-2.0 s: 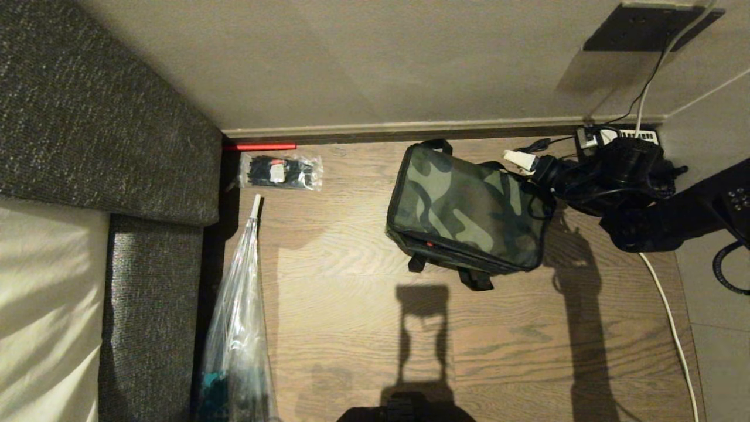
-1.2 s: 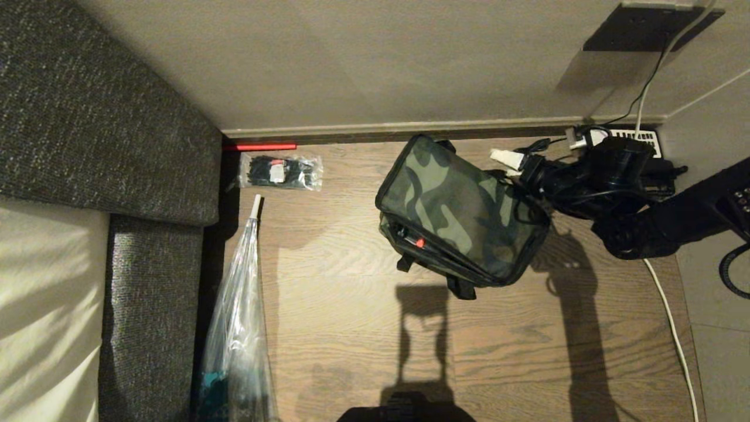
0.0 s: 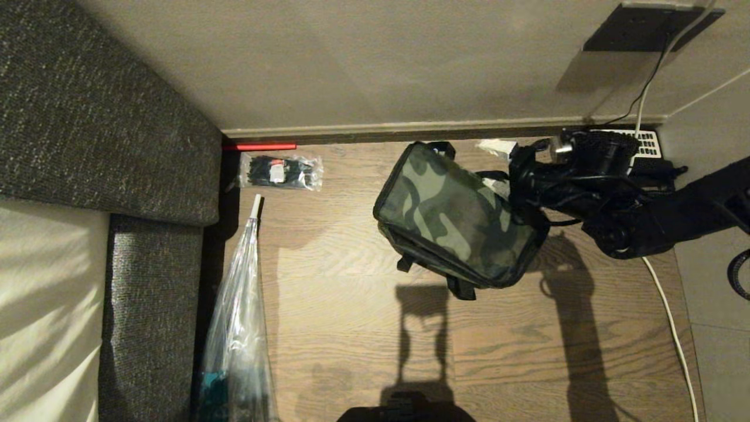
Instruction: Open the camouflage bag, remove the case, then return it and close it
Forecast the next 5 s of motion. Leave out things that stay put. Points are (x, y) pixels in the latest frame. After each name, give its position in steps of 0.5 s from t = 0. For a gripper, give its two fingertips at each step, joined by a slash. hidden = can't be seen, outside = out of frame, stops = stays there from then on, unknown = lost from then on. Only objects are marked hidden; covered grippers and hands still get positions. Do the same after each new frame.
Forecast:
robot's right gripper: (479, 139)/(486, 177) (474, 157)/(484, 195) (479, 186)/(495, 223) (496, 183)/(515, 218) (579, 227)/(585, 235) (718, 382)/(719, 381) outside outside outside stops

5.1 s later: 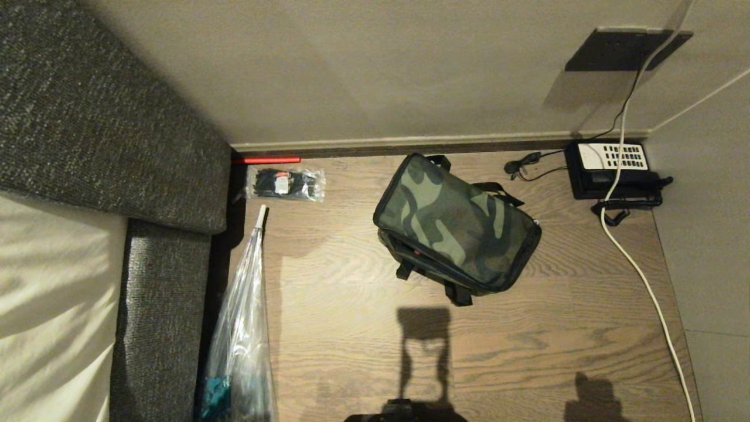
camouflage bag: (457, 226) (452, 243) (447, 260) (443, 277) (440, 294) (439, 311) (437, 328) (436, 346) (435, 358) stops

